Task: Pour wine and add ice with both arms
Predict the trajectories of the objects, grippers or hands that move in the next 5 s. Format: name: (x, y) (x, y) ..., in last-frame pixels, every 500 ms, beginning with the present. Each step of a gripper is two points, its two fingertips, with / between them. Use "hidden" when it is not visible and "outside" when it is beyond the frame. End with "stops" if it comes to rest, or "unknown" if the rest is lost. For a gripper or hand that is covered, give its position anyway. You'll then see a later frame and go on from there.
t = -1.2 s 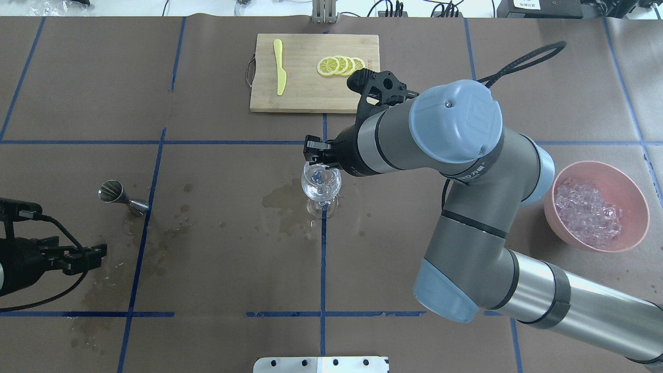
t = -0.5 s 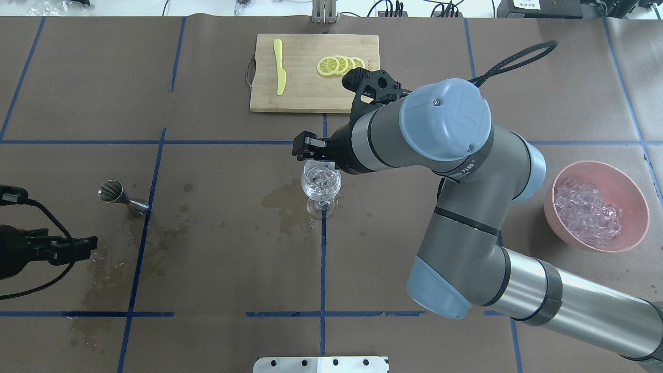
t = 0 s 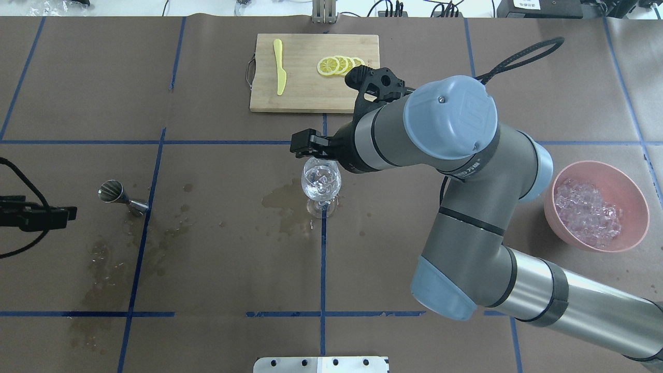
robot's left gripper: (19, 192)/(67, 203) outside/(30, 145) outside outside outside outside outside outside outside outside outside
robot's right gripper: (304, 151)/(349, 162) (350, 140)/(396, 146) (432, 114)/(477, 109) (522, 93)/(565, 82) (633, 87)/outside outside outside outside outside outside outside

